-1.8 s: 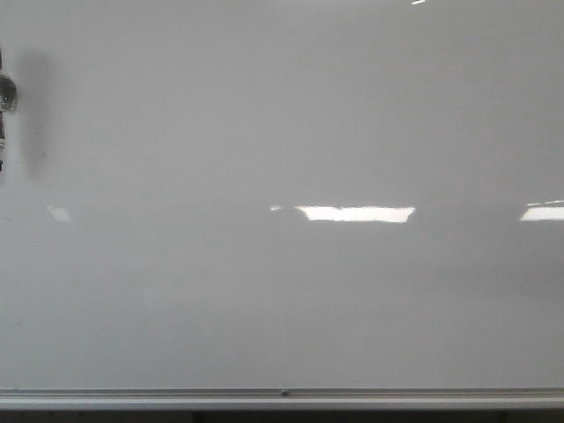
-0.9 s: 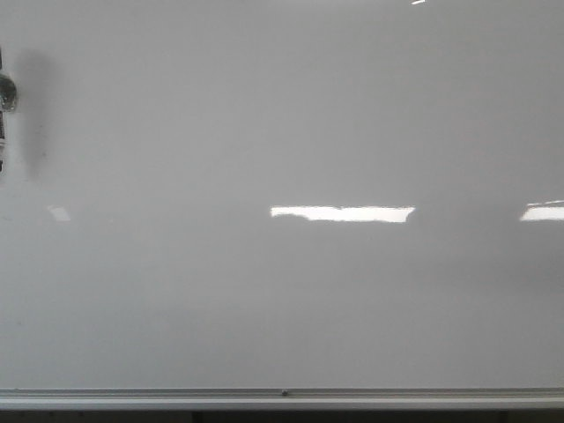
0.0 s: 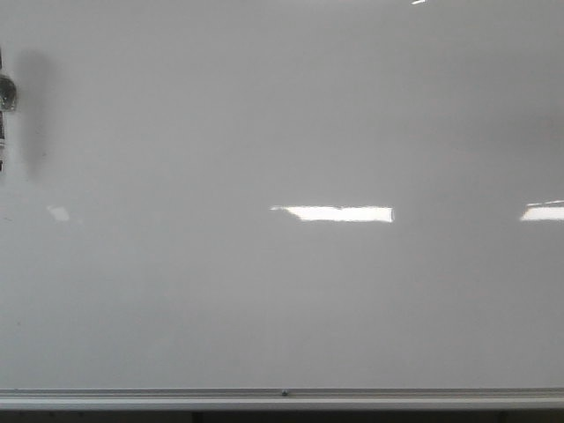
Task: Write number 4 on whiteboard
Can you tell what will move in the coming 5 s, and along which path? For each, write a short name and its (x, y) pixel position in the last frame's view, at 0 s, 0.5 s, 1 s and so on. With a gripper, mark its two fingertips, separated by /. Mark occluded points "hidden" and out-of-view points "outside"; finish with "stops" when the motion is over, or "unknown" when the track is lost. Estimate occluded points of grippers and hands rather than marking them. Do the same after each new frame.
black whiteboard marker with taped magnet: (3, 100) (3, 100) (3, 100) (3, 100) (3, 100) (2, 100) (2, 97) (3, 81) (61, 72) (135, 78) (177, 107)
robot's left gripper: outside outside outside outside outside outside/(4, 147) outside/(15, 145) outside/(1, 142) outside (73, 136)/(71, 144) (127, 167)/(123, 179)
robot's right gripper: outside outside outside outside outside outside outside outside outside (500, 40)/(492, 23) (296, 72)/(292, 45)

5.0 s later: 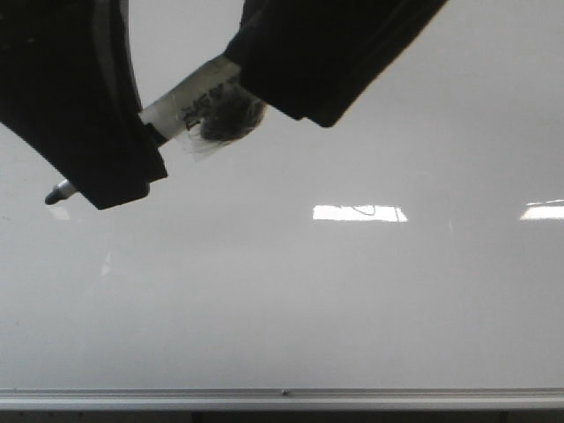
black whiteboard marker with taped magnet: (177, 108) (180, 108) (188, 114) (454, 4) (520, 2) (552, 4) (527, 4) (493, 24) (476, 74) (520, 69) (534, 11)
robot's left gripper: (127, 167)/(123, 179) (130, 164)/(126, 176) (133, 147)/(117, 193) outside outside outside outside outside outside outside outside
robot's right gripper: (294, 72)/(291, 45) (272, 76)/(273, 63) (280, 82)/(280, 71) outside outside outside outside (517, 16)/(537, 15) (487, 83)/(506, 81) (543, 96)/(562, 93) (561, 26)/outside

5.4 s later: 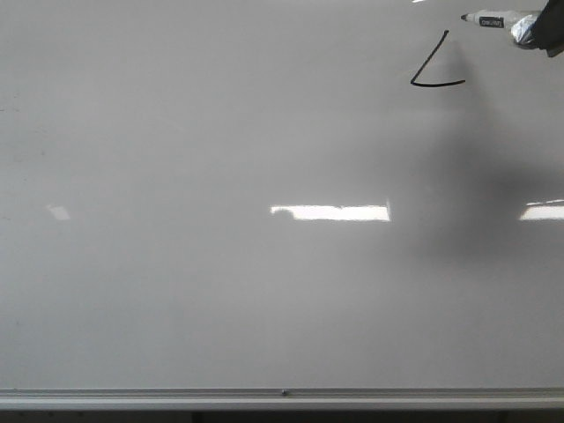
black whiteboard marker with taped magnet: (515, 21) (502, 115) (543, 46) hidden hidden hidden hidden (467, 1) hidden hidden (2, 35)
robot's left gripper: outside outside outside outside/(66, 3) outside outside outside outside outside outside outside
robot's right gripper: (535, 39)/(554, 37) (526, 128)/(544, 126) outside outside outside outside outside outside outside outside outside

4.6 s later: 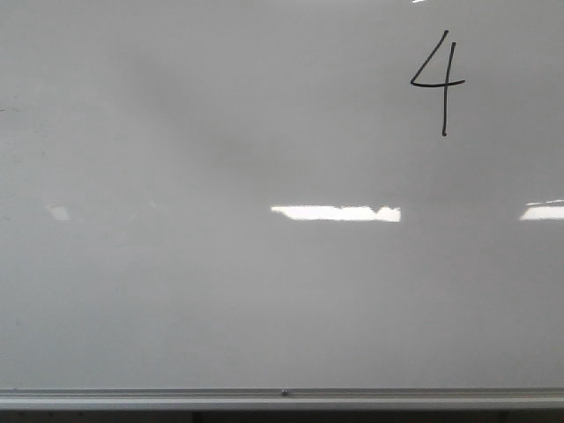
black whiteboard marker with taped magnet: hidden (2, 35) (2, 70) (2, 86) stops
robot's left gripper: outside outside outside/(2, 120) outside outside outside stops

